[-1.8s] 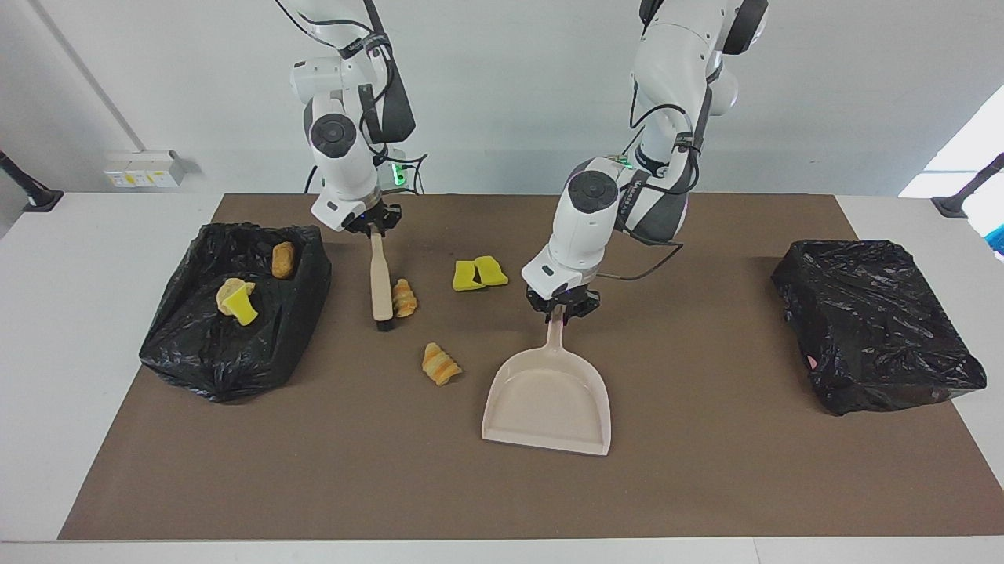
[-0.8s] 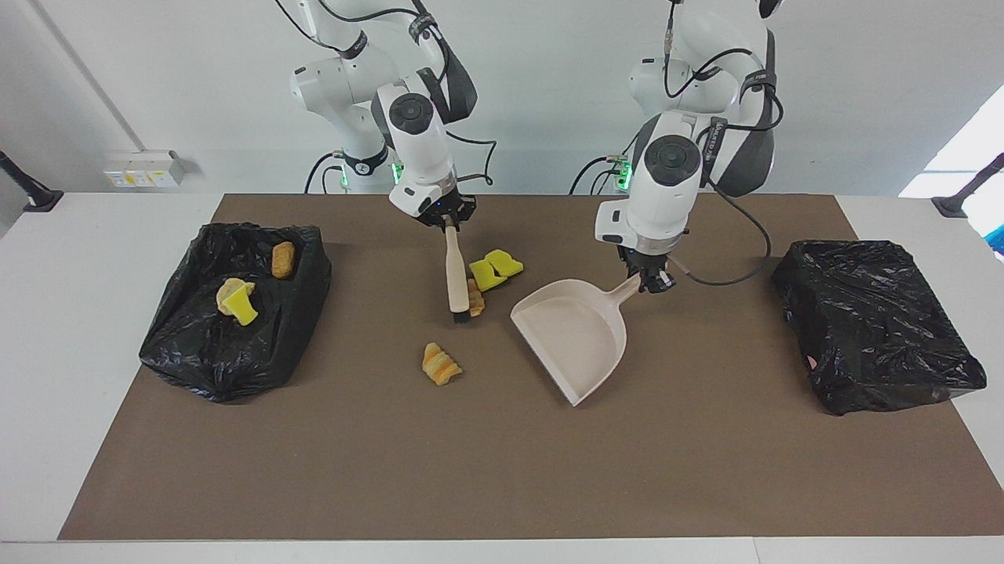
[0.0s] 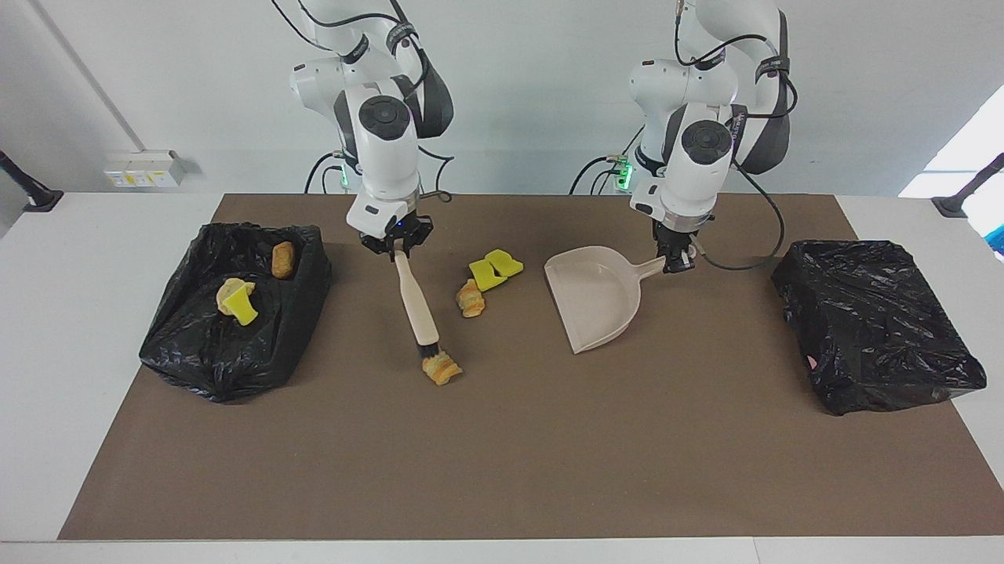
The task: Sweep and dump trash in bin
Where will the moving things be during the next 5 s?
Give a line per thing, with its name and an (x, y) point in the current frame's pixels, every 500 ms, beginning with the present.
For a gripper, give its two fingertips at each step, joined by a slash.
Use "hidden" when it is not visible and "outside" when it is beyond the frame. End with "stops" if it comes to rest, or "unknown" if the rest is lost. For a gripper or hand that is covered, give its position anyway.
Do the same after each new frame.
beige hand brush: (414, 302) (408, 351) (447, 338) (503, 311) (481, 319) (457, 329) (483, 318) (528, 292) (501, 285) (456, 283) (439, 271)
striped croissant piece: (441, 365) (441, 365) (467, 350) (497, 334) (497, 332) (497, 332) (517, 319) (566, 284) (585, 271) stops
robot's right gripper: (394, 259)/(405, 256) (378, 308)/(390, 304) (408, 303)/(418, 297) (466, 277)/(475, 270) (467, 271)/(476, 264) (409, 299)/(419, 293) (445, 287)/(455, 282) (494, 261)/(501, 253) (471, 247)/(481, 241) (433, 242)/(444, 239) (425, 229)/(436, 229)

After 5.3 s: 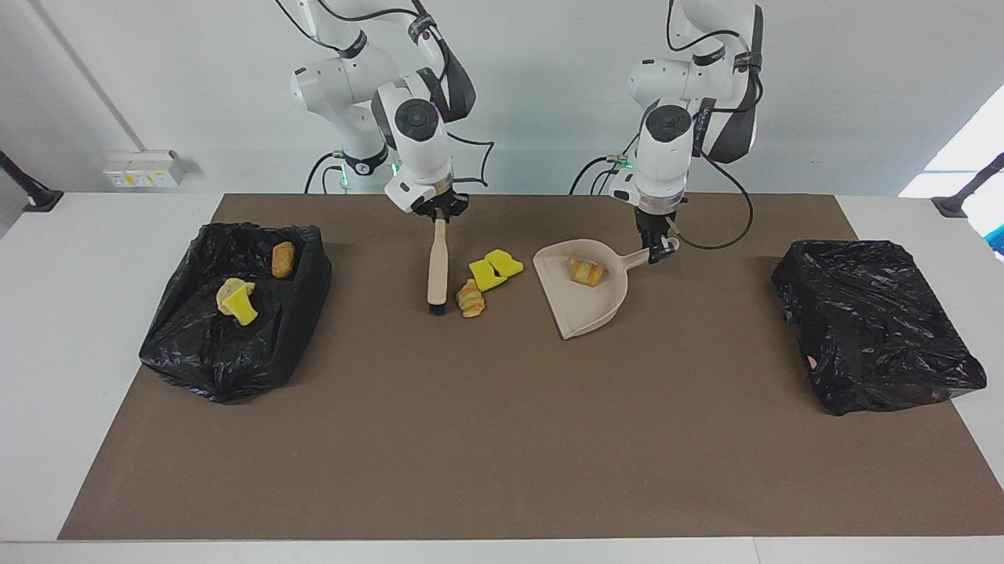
beige dustpan: (585, 285) (585, 285) (585, 285) (585, 285) (585, 285) (585, 285) (585, 285) (587, 287) (605, 301) (636, 304) (726, 303)
beige hand brush: (438, 262) (465, 265) (517, 266) (556, 260) (537, 249) (503, 250) (515, 258) (549, 260) (520, 250) (511, 241) (536, 228)
croissant piece: (471, 298) (484, 298) (531, 301) (577, 294) (586, 291) (585, 291) (585, 291) (587, 293) (608, 308) (641, 312) (732, 310)
striped croissant piece: (587, 271) (587, 271) (588, 271) (591, 269) (589, 267) (588, 266) (590, 267) (593, 271) (595, 281) (624, 284) (703, 284)
yellow sponge piece: (486, 276) (498, 274) (545, 270) (569, 267) (565, 259) (563, 255) (579, 262) (609, 274) (626, 287) (658, 286) (743, 278)
yellow sponge piece: (504, 263) (510, 258) (526, 253) (535, 263) (539, 272) (540, 273) (553, 271) (576, 270) (580, 289) (609, 295) (696, 298)
robot's left gripper: (647, 252)/(652, 262) (647, 252)/(652, 262) (647, 252)/(652, 262) (647, 252)/(653, 262) (647, 252)/(653, 262) (647, 252)/(653, 262) (647, 252)/(653, 262) (647, 252)/(653, 262) (658, 256)/(667, 265) (677, 249)/(688, 257) (750, 235)/(765, 241)
robot's right gripper: (436, 221)/(447, 221) (461, 223)/(471, 223) (518, 223)/(528, 224) (560, 218)/(571, 217) (531, 200)/(542, 199) (480, 207)/(491, 205) (504, 224)/(514, 221) (544, 223)/(554, 221) (509, 208)/(520, 207) (498, 199)/(509, 198) (528, 187)/(539, 186)

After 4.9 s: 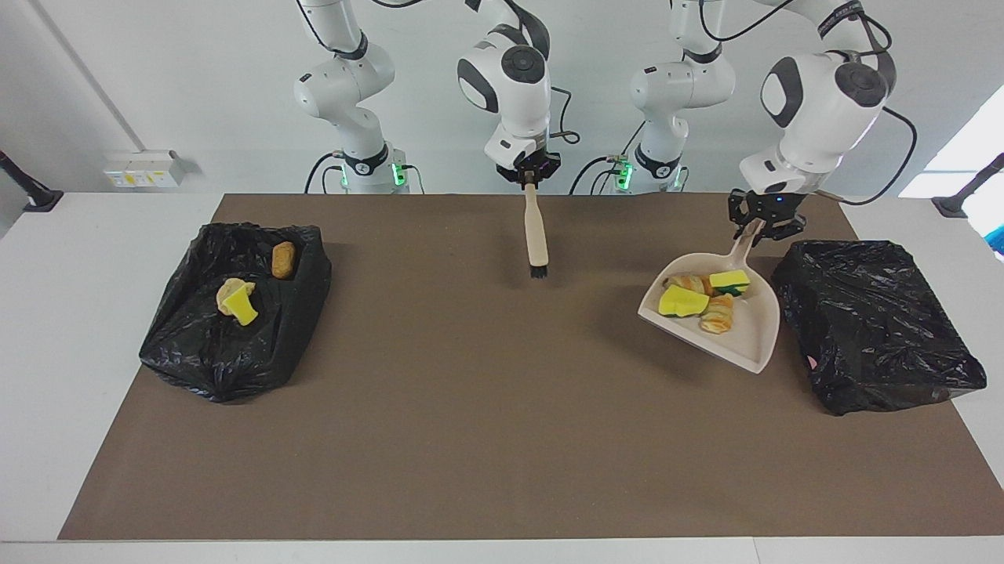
beige dustpan: (712, 306) (807, 285) (900, 271) (936, 264) (929, 265) (927, 269) (942, 261) (965, 256) (926, 259) (876, 269) (808, 283)
croissant piece: (718, 313) (810, 293) (906, 280) (946, 274) (928, 277) (883, 297) (882, 303) (886, 309) (886, 310) hidden (886, 310)
striped croissant piece: (690, 287) (776, 268) (866, 255) (908, 247) (907, 245) (866, 264) (844, 269) (844, 269) (844, 269) hidden hidden
yellow sponge piece: (730, 282) (821, 259) (916, 243) (960, 241) (952, 247) (901, 270) (883, 278) (885, 287) (885, 288) hidden (885, 288)
yellow sponge piece: (682, 301) (774, 283) (867, 272) (904, 264) (885, 260) (842, 284) (838, 288) (838, 288) (838, 288) hidden hidden
robot's left gripper: (737, 237)/(752, 244) (822, 215)/(838, 221) (903, 195)/(921, 200) (977, 188)/(996, 193) (990, 189)/outside outside outside outside outside (934, 183)/(955, 191) (830, 195)/(850, 201)
robot's right gripper: (524, 188)/(534, 187) (541, 196)/(551, 196) (535, 197)/(558, 196) (514, 181)/(554, 178) (470, 182)/(514, 174) (382, 199)/(432, 186) (313, 206)/(368, 196) (237, 212)/(294, 210) stops

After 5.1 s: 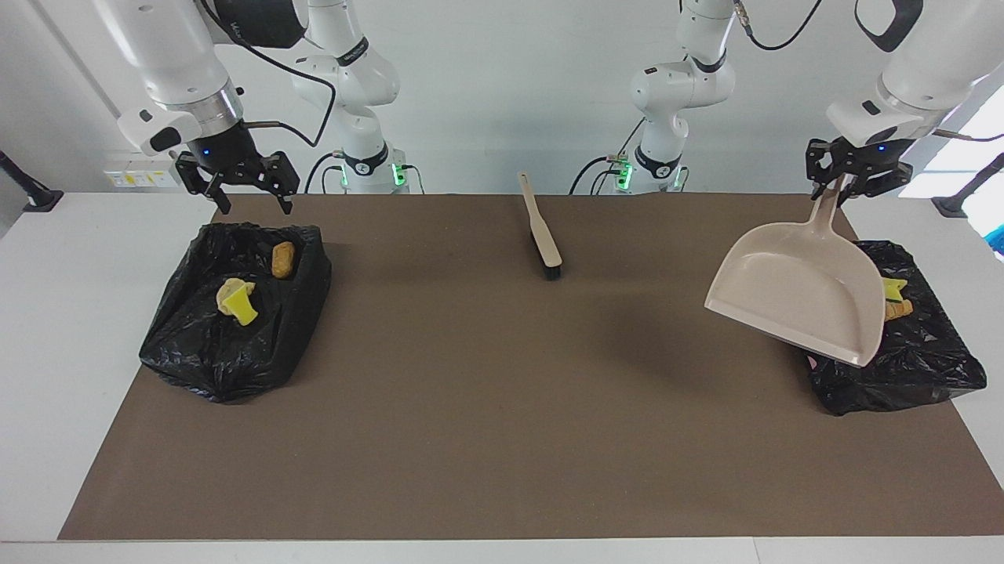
beige dustpan: (798, 285) (758, 304) (637, 338) (563, 367) (554, 364) stops
robot's left gripper: (818, 196)/(838, 202) (748, 219)/(766, 222) (634, 259)/(650, 261) (564, 295)/(578, 297) (546, 295)/(560, 296) (544, 301)/(558, 301) (539, 302)/(561, 303) (551, 303)/(593, 303) (609, 306)/(652, 301) (685, 274)/(730, 272) (727, 258)/(773, 257)

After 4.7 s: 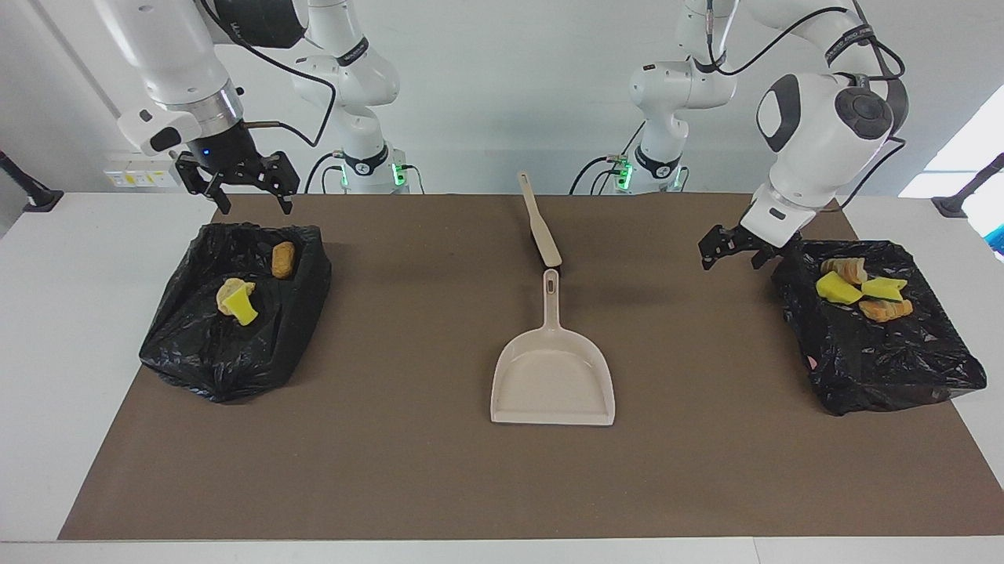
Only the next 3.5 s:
robot's left gripper: (708, 266)/(753, 265) (734, 245)/(781, 244) (769, 201)/(822, 199) (770, 184)/(824, 181) (766, 190)/(819, 188) (764, 189)/(817, 188) (783, 187)/(836, 183) (786, 188)/(839, 184)

